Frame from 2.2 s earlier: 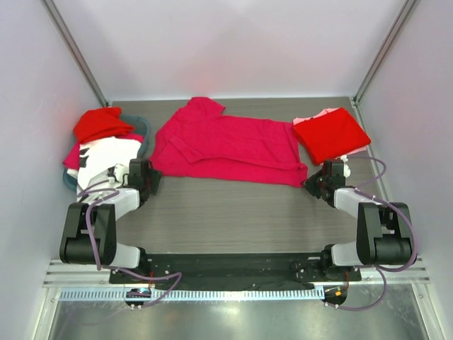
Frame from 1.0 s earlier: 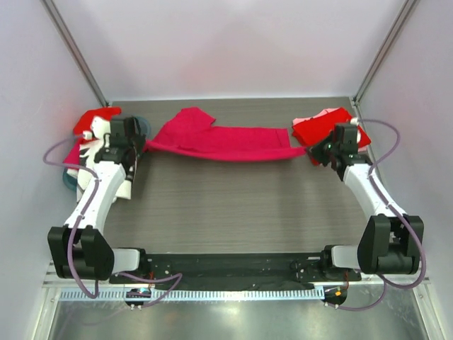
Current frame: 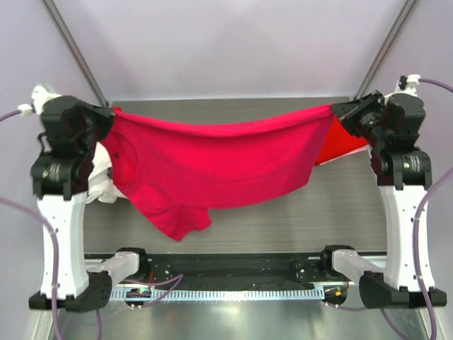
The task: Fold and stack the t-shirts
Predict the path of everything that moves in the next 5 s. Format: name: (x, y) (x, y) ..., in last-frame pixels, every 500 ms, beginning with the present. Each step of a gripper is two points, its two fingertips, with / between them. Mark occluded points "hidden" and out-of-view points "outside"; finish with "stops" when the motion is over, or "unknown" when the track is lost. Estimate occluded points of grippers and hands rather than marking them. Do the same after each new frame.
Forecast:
crimson t-shirt: (211, 163) (221, 121) (217, 105) (222, 150) (222, 164) (221, 170) stops
robot's left gripper: (111, 108)/(111, 108) (132, 66)/(132, 66) (142, 119)/(142, 119) (147, 166)/(147, 166) (144, 193)/(144, 193) (140, 217)/(147, 200) (135, 172)/(147, 155) (153, 146)/(166, 131) (156, 126)/(168, 112) (166, 119)/(176, 109) (173, 125)/(183, 116)
robot's right gripper: (333, 107)/(334, 107) (331, 74)/(331, 74) (309, 124)/(310, 125) (302, 180)/(303, 181) (306, 195)/(307, 196) (309, 190)/(318, 200) (304, 162)/(316, 171) (292, 146)/(304, 153) (292, 138)/(302, 144) (294, 138)/(298, 140) (295, 139)/(296, 139)

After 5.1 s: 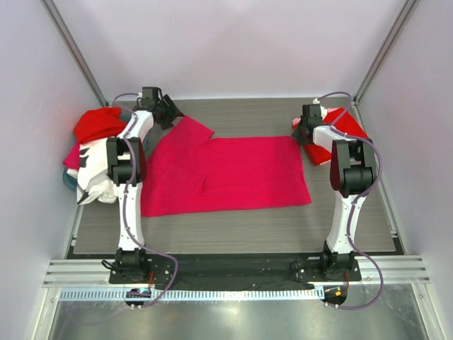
crimson t-shirt: (221, 172) (221, 172) (221, 172) (221, 172) (222, 174) (223, 177) (223, 181) (223, 183) (223, 185) stops
robot's left gripper: (175, 124)/(184, 115) (182, 125)/(183, 123) (180, 126)/(180, 126) (178, 124)/(178, 124) (178, 133)/(178, 133) (171, 144)/(171, 144) (161, 152)/(161, 152) (156, 153)/(156, 153) (158, 165)/(158, 165) (161, 182)/(161, 182) (162, 187)/(163, 186)
robot's right gripper: (294, 139)/(295, 139) (293, 139)/(293, 139) (292, 138)/(292, 138) (292, 136)/(293, 136) (294, 141)/(294, 141) (302, 147)/(303, 147) (305, 149)/(306, 150) (306, 151)/(306, 152) (306, 158)/(307, 159) (307, 170)/(307, 170) (308, 167)/(318, 175)

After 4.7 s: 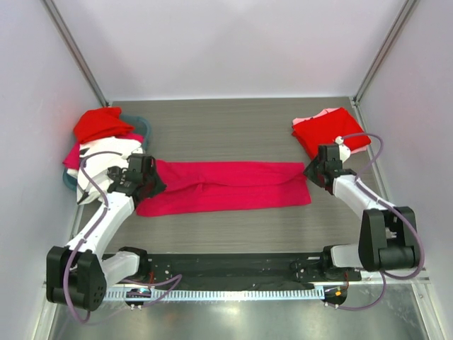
robot's left gripper: (163, 187)/(164, 187) (160, 186)/(165, 183) (168, 190)/(177, 185) (166, 198)/(176, 192) (169, 193)/(179, 188) (208, 200)/(220, 198) (202, 208)/(213, 206) (200, 206)/(212, 203) (167, 183)/(177, 178) (157, 166)/(165, 159) (157, 172)/(165, 167)
robot's right gripper: (306, 172)/(313, 177) (304, 167)/(316, 175) (302, 174)/(304, 176) (305, 183)/(313, 188) (301, 167)/(309, 171) (302, 167)/(303, 168) (303, 159)/(304, 159) (302, 157)/(311, 162) (256, 153)/(262, 155) (205, 165)/(212, 167) (193, 172)/(200, 174)

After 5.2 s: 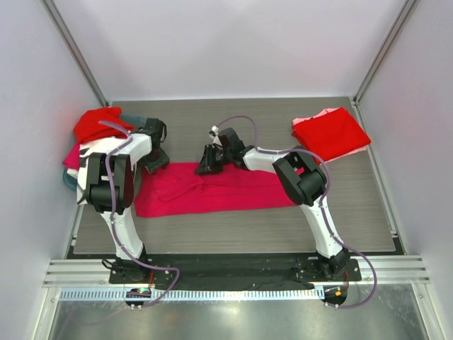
robot's right gripper: (195, 174)/(198, 175) (200, 185)/(201, 185) (202, 190)/(210, 192) (174, 171)/(183, 170) (171, 182)/(179, 182) (179, 199)/(187, 198) (179, 212)/(186, 210) (166, 183)/(177, 181) (165, 187)/(176, 186) (165, 209)/(174, 209) (178, 208)/(188, 206)

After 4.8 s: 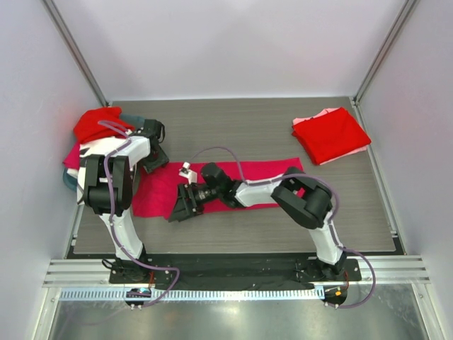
crimson t-shirt: (219, 187) (219, 187) (219, 187) (219, 187) (218, 181) (222, 185) (228, 181) (233, 177) (236, 175) (230, 176) (227, 177)
robot's left gripper: (154, 172)/(163, 167) (163, 165)/(171, 159) (165, 174)/(165, 174) (167, 177)/(167, 177) (177, 157)/(177, 157) (233, 137)/(233, 137) (237, 122)/(237, 122) (230, 116)/(234, 113) (201, 151)/(206, 149) (187, 191)/(196, 187) (189, 227)/(199, 221)
robot's right gripper: (170, 220)/(179, 219) (211, 190)/(221, 188) (273, 185)/(273, 185) (282, 198)/(282, 198) (270, 209)/(270, 209) (218, 234)/(218, 234) (242, 196)/(246, 196) (262, 193)/(263, 193) (261, 209)/(261, 209) (243, 225)/(243, 225) (242, 229)/(250, 229)

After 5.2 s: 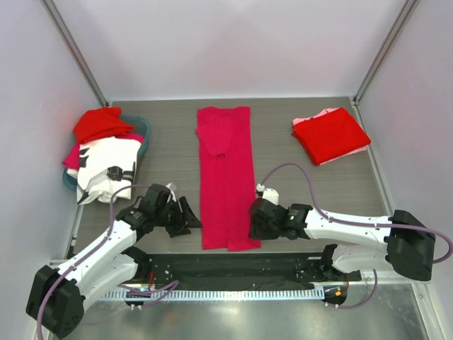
crimson t-shirt: (227, 177) (227, 177) (227, 177) (226, 173) (226, 159) (226, 155) stops
robot's left gripper: (191, 231)/(202, 225) (200, 243)/(209, 238) (205, 243)/(205, 243) (207, 227)/(207, 227) (200, 188)/(200, 188) (203, 164)/(203, 164) (202, 160)/(202, 160) (203, 159)/(204, 157) (192, 169)/(202, 156) (197, 193)/(204, 186) (198, 195)/(204, 189)
robot's right gripper: (250, 235)/(259, 235) (256, 245)/(265, 246) (257, 246)/(257, 246) (256, 228)/(257, 228) (257, 183)/(258, 183) (255, 164)/(255, 165) (252, 158)/(253, 158) (249, 150)/(257, 153) (251, 162)/(264, 167) (250, 187)/(259, 190) (251, 190)/(256, 191)

